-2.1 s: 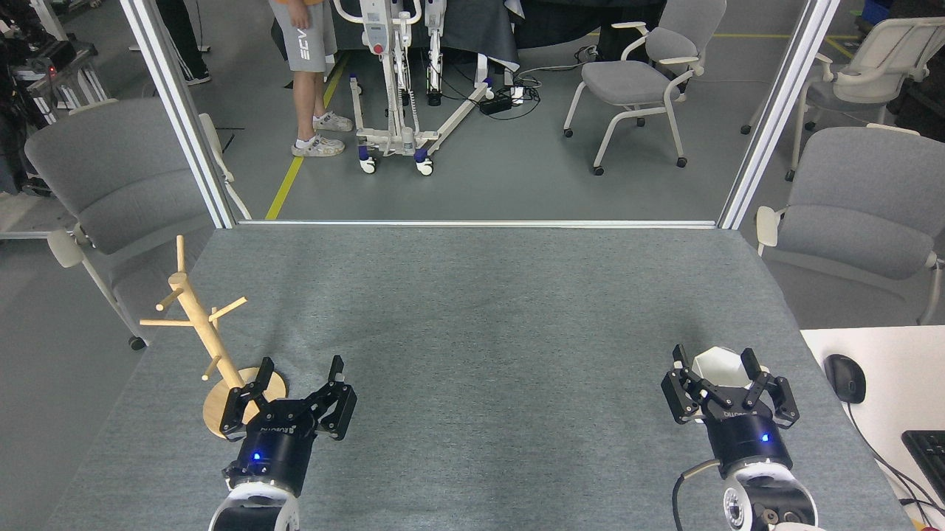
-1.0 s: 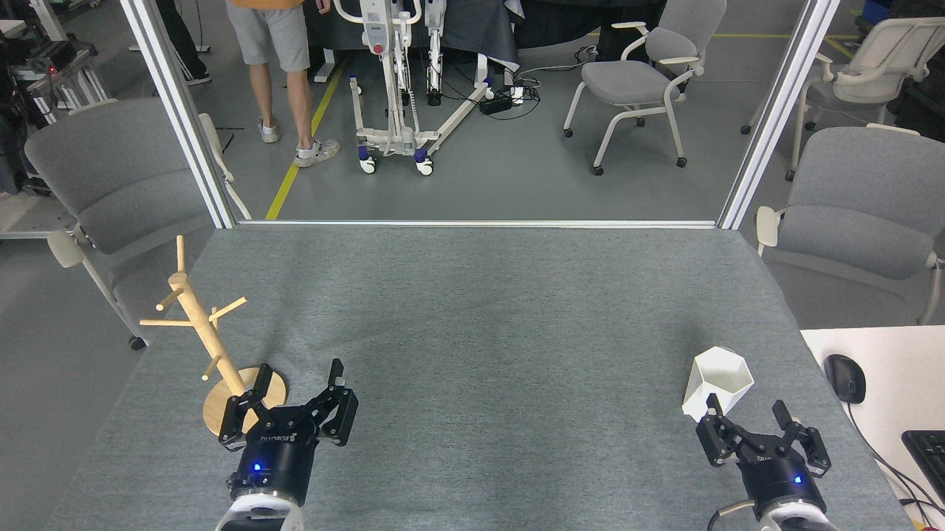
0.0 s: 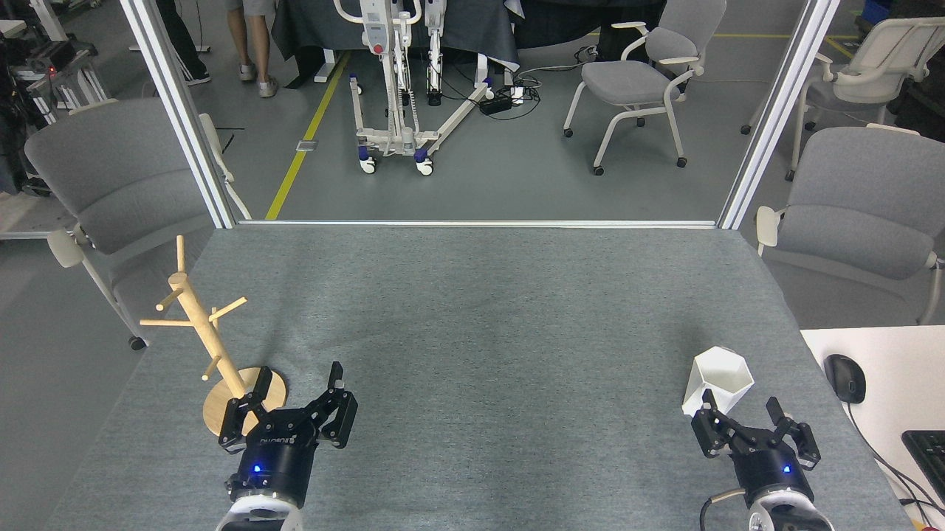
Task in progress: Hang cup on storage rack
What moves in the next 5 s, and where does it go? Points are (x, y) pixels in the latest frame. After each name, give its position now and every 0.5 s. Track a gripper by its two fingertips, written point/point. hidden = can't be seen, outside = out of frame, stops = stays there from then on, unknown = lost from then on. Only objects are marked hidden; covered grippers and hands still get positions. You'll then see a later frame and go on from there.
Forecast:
robot's left gripper: (273, 366)/(337, 362) (287, 379)/(349, 374) (287, 378)/(349, 373) (287, 381)/(349, 376) (288, 380)/(350, 376) (288, 380)/(350, 377) (288, 378)/(349, 375) stops
robot's right gripper: (770, 403)/(711, 397) (765, 392)/(707, 386) (760, 384)/(702, 378) (751, 383)/(694, 378) (755, 390)/(698, 381) (739, 390)/(683, 381) (743, 392)/(686, 381) (740, 394)/(685, 377) (731, 390)/(677, 372) (744, 383)/(689, 364) (749, 380)/(695, 361)

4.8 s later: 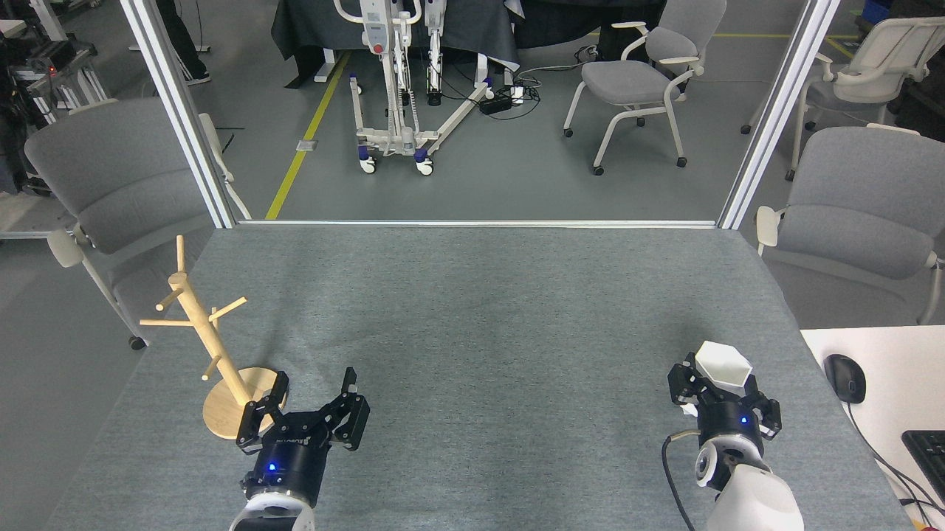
white hexagonal cup: (716, 381) (716, 379) (718, 379) (715, 377) (699, 356) (687, 310) (646, 300) (603, 312) (581, 315) (569, 312) (589, 311)
robot's left gripper: (290, 372)/(351, 368) (291, 372)/(352, 369) (292, 373)/(354, 369) (292, 374)/(353, 370) (298, 374)/(359, 373) (352, 383)/(411, 396) (509, 403)/(567, 448) (556, 348)/(610, 398) (559, 330)/(608, 378) (550, 319)/(598, 363) (525, 315)/(575, 354)
robot's right gripper: (749, 380)/(694, 361) (750, 380)/(696, 361) (752, 377)/(701, 359) (737, 369)/(708, 360) (701, 351)/(701, 351) (684, 299)/(684, 299) (656, 283)/(656, 283) (600, 306)/(600, 306) (579, 307)/(579, 307) (565, 316)/(565, 316) (573, 316)/(573, 316)

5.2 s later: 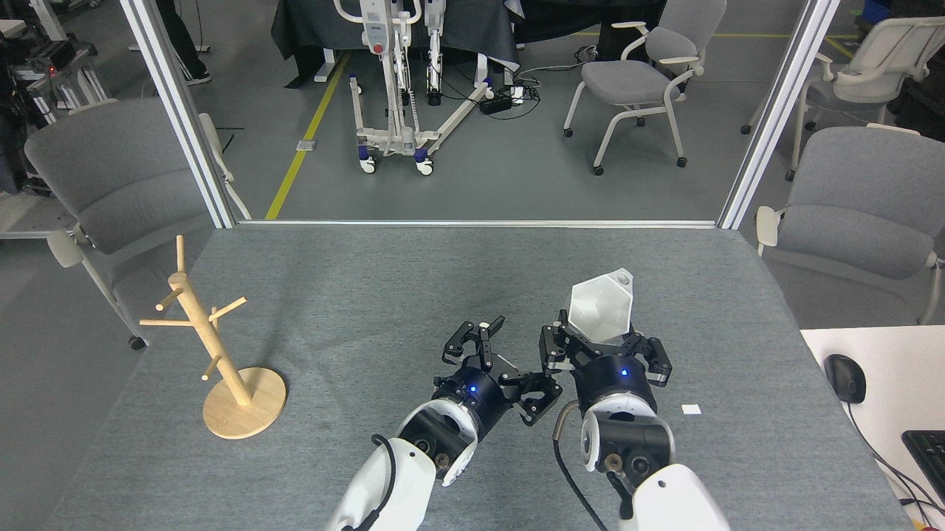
white hexagonal cup: (601, 311) (611, 302) (580, 310) (558, 309) (555, 306) (542, 312) (528, 317) (510, 319) (506, 322) (506, 326) (502, 341)
robot's left gripper: (510, 321)/(561, 356) (498, 337)/(551, 372) (502, 313)/(561, 345) (515, 339)/(573, 375) (490, 331)/(549, 362) (495, 322)/(554, 354) (497, 323)/(556, 355) (482, 318)/(538, 342) (509, 329)/(509, 329) (506, 332)/(506, 332) (502, 342)/(502, 342)
robot's right gripper: (595, 317)/(595, 317) (614, 304)/(614, 304) (572, 319)/(572, 319) (555, 315)/(555, 315) (553, 313)/(553, 313) (542, 319)/(542, 319) (523, 326)/(523, 326) (504, 335)/(504, 335) (496, 341)/(496, 341) stops

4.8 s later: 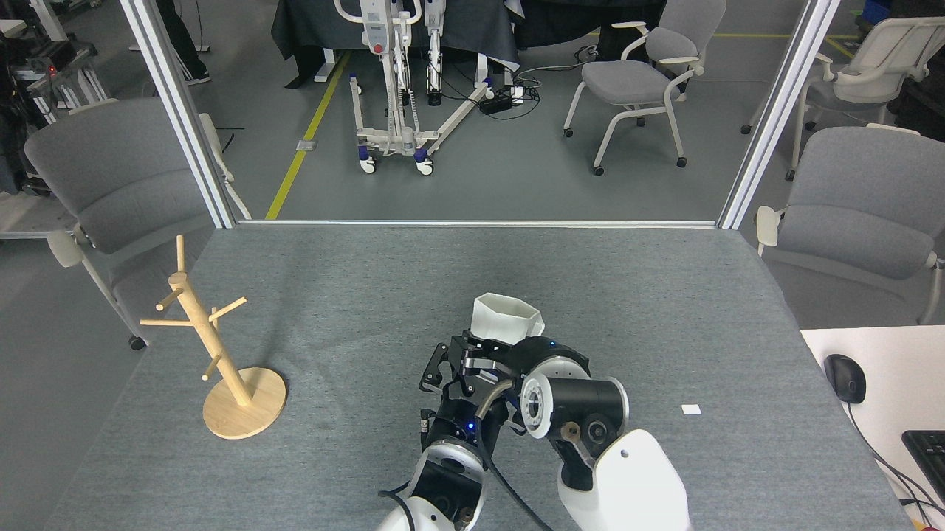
white hexagonal cup: (505, 330) (496, 363) (401, 410) (233, 464) (62, 437) (17, 353) (60, 329) (113, 332) (134, 342) (157, 348) (178, 342)
robot's left gripper: (503, 339)/(503, 339) (501, 365)/(501, 365) (412, 407)/(412, 407) (240, 469)/(240, 469) (50, 438)/(50, 438) (10, 352)/(10, 352) (56, 331)/(56, 331) (106, 335)/(106, 335) (124, 347)/(124, 347) (103, 365)/(177, 369) (123, 371)/(195, 373)
robot's right gripper: (497, 342)/(497, 342) (538, 333)/(473, 328) (573, 273)/(507, 263) (785, 292)/(717, 285) (814, 372)/(748, 376) stops

